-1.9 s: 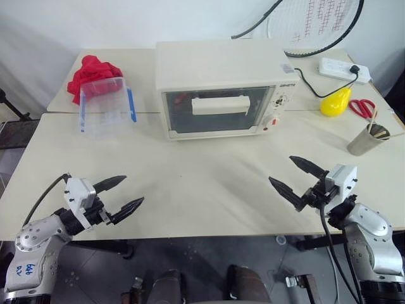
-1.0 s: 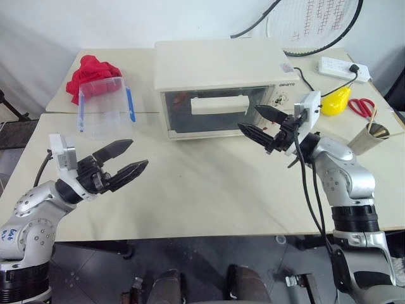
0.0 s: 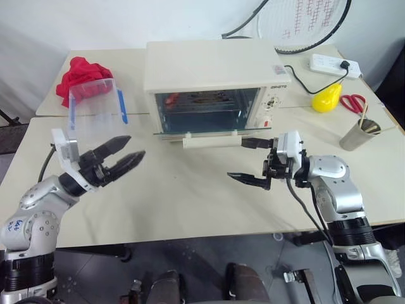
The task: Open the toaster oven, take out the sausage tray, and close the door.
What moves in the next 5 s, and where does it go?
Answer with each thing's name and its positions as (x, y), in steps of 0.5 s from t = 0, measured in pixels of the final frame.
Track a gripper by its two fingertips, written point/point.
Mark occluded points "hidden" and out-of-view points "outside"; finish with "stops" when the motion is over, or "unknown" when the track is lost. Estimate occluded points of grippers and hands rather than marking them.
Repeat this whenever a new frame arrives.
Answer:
glass toaster oven door with white handle: (211, 136) (212, 136) (212, 147) (216, 156) (214, 161) (207, 163) (208, 163) (205, 163) (206, 162) (203, 161) (203, 161)
metal baking tray: (202, 99) (204, 99) (208, 99) (211, 99) (212, 99) (201, 99) (202, 99) (198, 99) (199, 99) (198, 105) (199, 115)
red sausage: (174, 96) (176, 96) (180, 95) (184, 95) (184, 95) (173, 96) (174, 96) (170, 96) (170, 95) (171, 99) (174, 109)
left gripper: (131, 136)/(146, 151) (150, 108)/(152, 110) (174, 128)/(176, 130) (189, 151)/(190, 153) (190, 164)/(191, 166) (155, 150)/(167, 162) (141, 143)/(164, 161) (145, 135)/(166, 153) (155, 115)/(174, 135) (157, 104)/(175, 122) (160, 100)/(177, 116)
right gripper: (237, 142)/(227, 174) (238, 143)/(227, 175) (241, 152)/(233, 183) (288, 155)/(270, 181) (256, 129)/(236, 158) (219, 105)/(208, 132) (209, 96)/(204, 115) (207, 106)/(206, 111) (207, 106)/(207, 109) (207, 114)/(207, 117) (208, 128)/(208, 132)

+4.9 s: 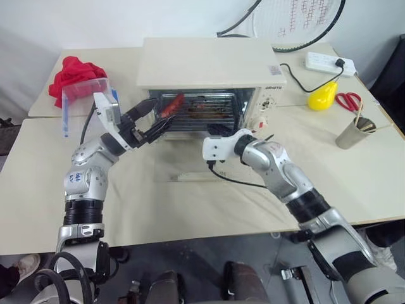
glass toaster oven door with white handle: (202, 161) (206, 160) (207, 159) (208, 159) stops
metal baking tray: (198, 112) (202, 127) (206, 137) (204, 143) (193, 141) (189, 144) (188, 147) (169, 161) (128, 176) (98, 168) (86, 162)
red sausage: (173, 106) (177, 123) (177, 134) (171, 141) (159, 142) (159, 147) (166, 153) (151, 170) (110, 190) (84, 191) (74, 189)
left gripper: (158, 99)/(176, 115) (165, 103)/(180, 118) (155, 118)/(160, 127) (150, 133)/(146, 138) (153, 134)/(149, 143) (159, 137)/(156, 141) (162, 144)/(160, 147) (143, 161)/(141, 165) (102, 181)/(101, 184) (76, 182)/(76, 185) (65, 180)/(67, 182)
right gripper: (207, 125)/(207, 128) (211, 142)/(213, 146) (216, 152)/(218, 157) (216, 158)/(218, 163) (208, 155)/(210, 159) (205, 157)/(207, 160) (204, 154)/(205, 164) (222, 150)/(220, 164) (252, 159)/(251, 163) (259, 178)/(259, 181) (261, 180)/(262, 182)

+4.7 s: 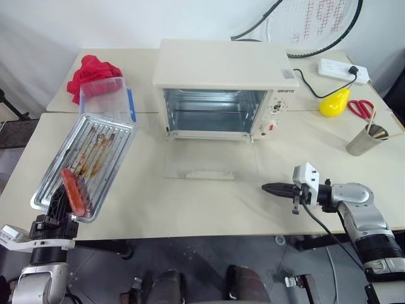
glass toaster oven door with white handle: (211, 160) (211, 160) (212, 160) (213, 160) (214, 154) (218, 120) (221, 112) (221, 111) (223, 109) stops
metal baking tray: (86, 165) (87, 161) (87, 156) (88, 151) (89, 151) (92, 152) (117, 153) (154, 160) (178, 167) (202, 175) (223, 179)
red sausage: (73, 192) (74, 187) (75, 183) (76, 179) (76, 179) (80, 179) (104, 176) (140, 178) (167, 186) (194, 193) (217, 198)
left gripper: (65, 182)/(66, 185) (65, 178)/(67, 180) (66, 173)/(67, 176) (66, 169)/(68, 172) (66, 169)/(68, 172) (70, 170)/(71, 172) (96, 166)/(96, 169) (132, 167)/(131, 170) (158, 172)/(156, 175) (183, 178)/(180, 180) (205, 179)/(203, 181)
right gripper: (261, 186)/(262, 188) (261, 177)/(262, 179) (261, 167)/(262, 169) (259, 163)/(260, 165) (249, 165)/(250, 167) (255, 130)/(255, 133) (271, 147)/(267, 160) (291, 169)/(280, 199) (295, 178)/(284, 209) (300, 186)/(288, 219) (312, 199)/(299, 232)

